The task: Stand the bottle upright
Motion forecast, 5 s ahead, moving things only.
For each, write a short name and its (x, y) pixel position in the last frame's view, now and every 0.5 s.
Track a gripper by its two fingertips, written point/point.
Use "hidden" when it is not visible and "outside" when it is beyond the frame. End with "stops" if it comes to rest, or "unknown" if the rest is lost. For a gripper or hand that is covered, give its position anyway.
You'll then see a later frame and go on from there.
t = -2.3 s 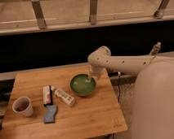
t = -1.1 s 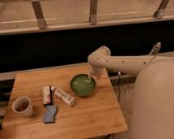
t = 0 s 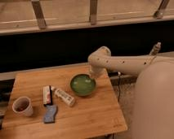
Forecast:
robot's right gripper: (88, 78)/(100, 79) (74, 78)/(91, 76) (57, 82)/(74, 76) (58, 83)/(74, 76) (56, 85)/(66, 72) (55, 84)/(65, 71) (49, 84)/(59, 72) (50, 87)/(60, 76) (48, 91)/(58, 79) (48, 91)/(59, 79) (51, 92)/(62, 81)

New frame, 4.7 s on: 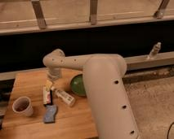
white labeled plastic bottle: (64, 97) (64, 97) (64, 97) (64, 97) (65, 97) (66, 98) (67, 98) (67, 96) (69, 88) (70, 84) (69, 83)
small black-sided printed box: (48, 96) (48, 96) (47, 96) (47, 96) (47, 95) (49, 92) (50, 91) stops
robot's right gripper: (48, 91)/(59, 79) (52, 94)/(63, 83) (52, 96)/(63, 85) (51, 97)/(62, 87) (54, 95)/(59, 90) (57, 92)/(58, 91) (56, 93)/(57, 93) (56, 90)/(57, 89) (57, 78)/(57, 77) (60, 71)/(60, 70) (59, 70)/(60, 69)

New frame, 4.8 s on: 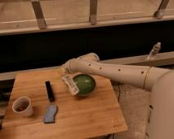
white labeled plastic bottle: (70, 84) (68, 82) (64, 77) (61, 75) (60, 75) (60, 76) (61, 77) (60, 77) (58, 78) stops
robot's right gripper: (60, 69)/(61, 69) (57, 69)/(58, 69) (52, 65)/(52, 64) (53, 62)/(54, 61) (53, 61)/(54, 60) (54, 62)/(55, 61) (56, 64)/(56, 63) (53, 67)/(58, 60) (52, 70)/(61, 58) stops

